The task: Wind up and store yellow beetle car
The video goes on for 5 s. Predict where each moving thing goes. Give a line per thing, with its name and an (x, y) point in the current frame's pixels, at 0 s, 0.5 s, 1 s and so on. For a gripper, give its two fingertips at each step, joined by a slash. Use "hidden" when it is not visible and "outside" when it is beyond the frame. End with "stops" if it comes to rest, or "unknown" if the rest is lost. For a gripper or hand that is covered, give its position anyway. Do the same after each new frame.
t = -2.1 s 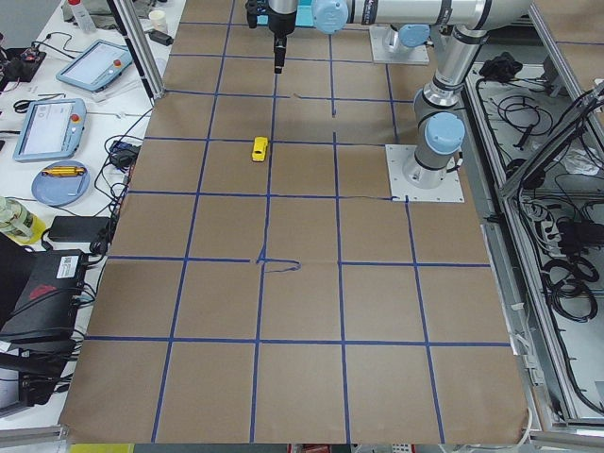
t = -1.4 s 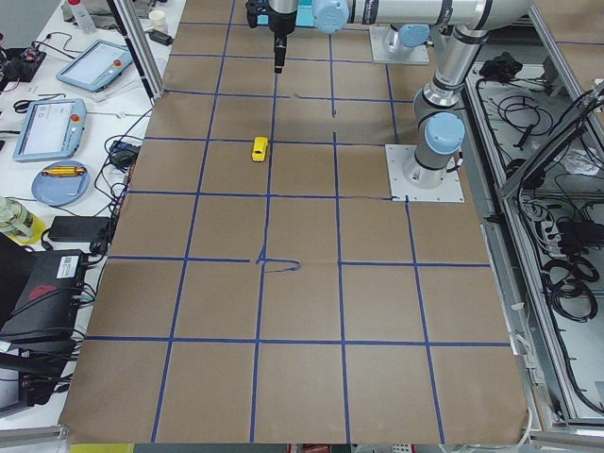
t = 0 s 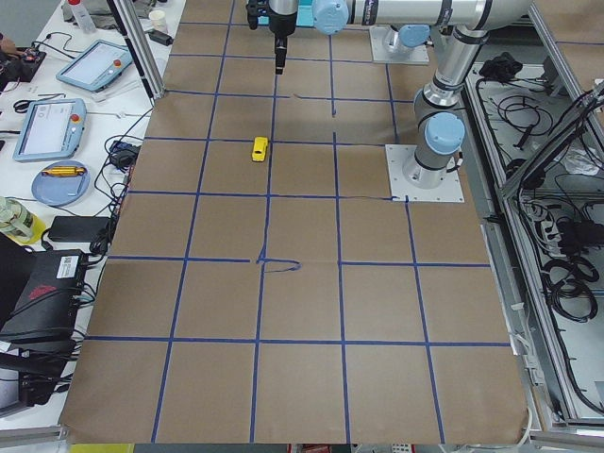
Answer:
robot's left gripper: (279, 74)/(279, 55) (280, 77)/(281, 58) (279, 78)/(281, 59) (272, 88)/(285, 71) (264, 113)/(286, 104) (253, 128)/(276, 129) (246, 137)/(268, 140) (247, 144)/(268, 146) (251, 146)/(270, 148) (255, 147)/(266, 148) (253, 145)/(264, 146)

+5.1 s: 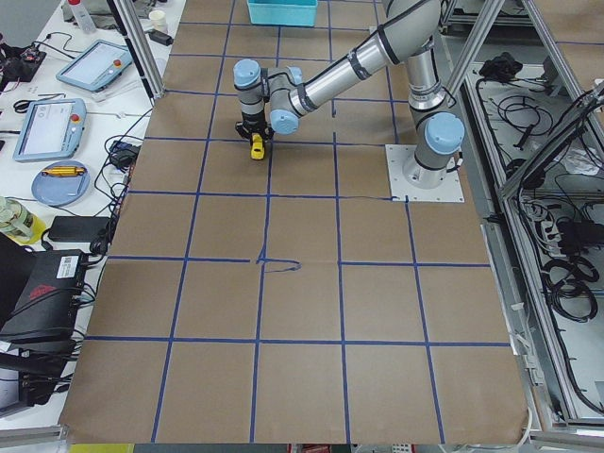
yellow beetle toy car: (257, 146) (257, 149) (257, 152) (257, 155) (256, 158) (256, 162) (255, 164) (255, 167) (255, 170) (255, 172) (256, 167)
robot's left gripper: (253, 145)/(264, 146) (253, 146)/(264, 147) (253, 148)/(264, 149) (253, 154)/(264, 154) (253, 158)/(263, 158) (252, 161)/(263, 161) (251, 164)/(262, 164) (250, 166)/(261, 166) (250, 166)/(261, 166) (250, 170)/(261, 170) (251, 173)/(262, 173)

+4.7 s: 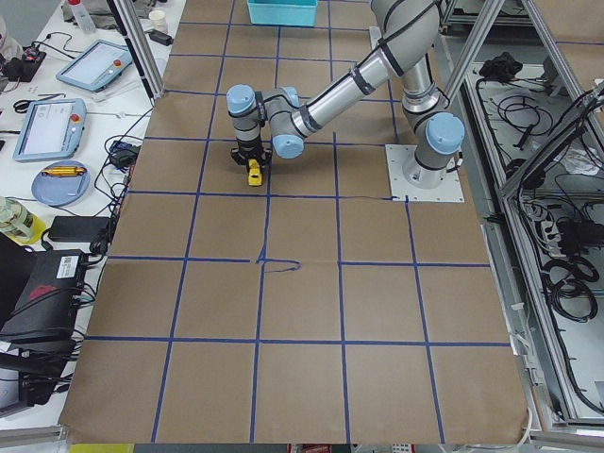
yellow beetle toy car: (255, 173) (257, 165) (258, 156) (261, 122) (264, 81) (267, 42) hidden hidden (267, 33) stops
robot's left gripper: (250, 172)/(262, 172) (251, 173)/(262, 173) (244, 171)/(267, 170) (243, 170)/(267, 169) (243, 170)/(267, 169) (243, 159)/(267, 156) (247, 114)/(268, 106) (265, 85)/(278, 71) (281, 78)/(285, 60) (281, 74)/(284, 55) (283, 70)/(286, 51)
robot's right gripper: (295, 0)/outside outside (294, 2)/outside (294, 11)/outside (294, 12)/outside (297, 15)/(300, 3) (295, 17)/(297, 4) (295, 15)/(288, 2) (287, 20)/(270, 10) (283, 20)/(264, 15) (276, 25)/(257, 23)

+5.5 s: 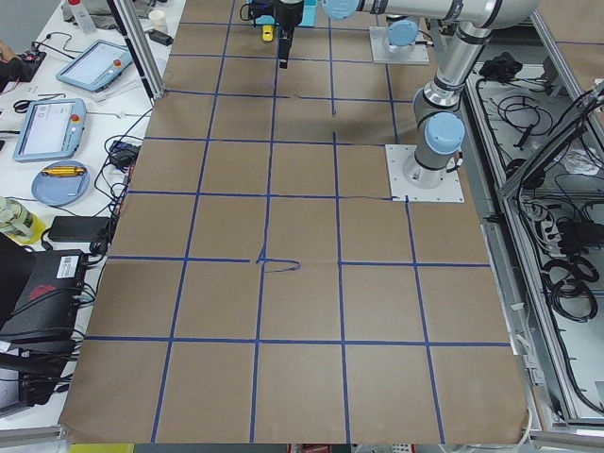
robot's right gripper: (275, 30)/(256, 29) (276, 33)/(258, 32) (272, 35)/(263, 35) (267, 29)/(258, 28) (266, 15)/(257, 14) outside outside outside (290, 1)/(281, 2) outside outside

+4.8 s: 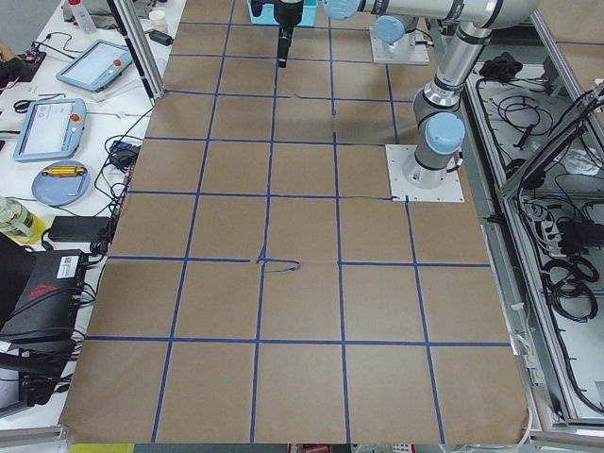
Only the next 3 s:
robot's right gripper: outside outside outside outside (291, 1)/outside stops

